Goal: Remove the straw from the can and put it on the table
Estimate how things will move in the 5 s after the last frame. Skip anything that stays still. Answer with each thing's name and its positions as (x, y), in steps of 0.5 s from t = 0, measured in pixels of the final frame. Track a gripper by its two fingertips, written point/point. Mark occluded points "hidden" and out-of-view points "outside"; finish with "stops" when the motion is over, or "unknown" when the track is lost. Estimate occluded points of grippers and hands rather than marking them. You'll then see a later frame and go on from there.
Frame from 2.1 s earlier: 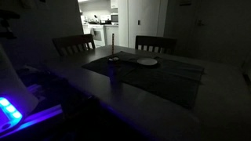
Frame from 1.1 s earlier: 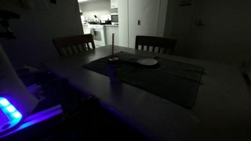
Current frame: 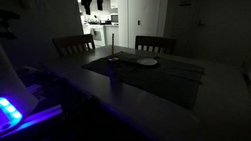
gripper: (101, 10)/(90, 14) (105, 12)/(93, 16) (103, 13)/(92, 15) (112, 18)/(100, 20) (125, 25)/(113, 27) (127, 30)/(116, 32) (124, 39)/(115, 40) (122, 41)/(115, 42) (119, 43)/(116, 43) (120, 40)/(116, 42) (120, 34)/(112, 39)

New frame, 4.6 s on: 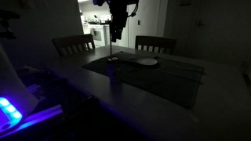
red patterned straw: (111, 56) (112, 56) (112, 56) (113, 56) (112, 56) (113, 55) (114, 54) (115, 51) (116, 47) (115, 43) (117, 41)
gripper: (120, 39)/(115, 42) (120, 33)/(112, 38) (116, 33)/(109, 38) (112, 37)/(106, 40) (110, 40)/(107, 41) (110, 40)/(109, 40) (110, 39)/(110, 39) (112, 36)/(111, 36) (112, 30)/(111, 30) (111, 26)/(110, 26) (112, 23)/(112, 23)

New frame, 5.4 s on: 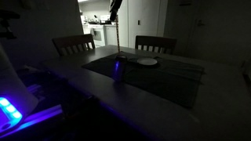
red patterned straw: (118, 38) (118, 34) (115, 33) (113, 28) (114, 26) (116, 24) (117, 33) (116, 43) (110, 52) (104, 62) (100, 68)
drink can: (120, 69) (120, 69) (118, 69) (115, 71) stops
gripper: (113, 20)/(113, 20) (114, 15)/(113, 16) (111, 13)/(111, 14) (109, 8)/(108, 8) (108, 4)/(108, 5) (111, 6)/(111, 6) (112, 20)/(111, 20) (110, 32)/(109, 32) (107, 38)/(104, 37) (103, 27)/(98, 27) (102, 16)/(96, 17)

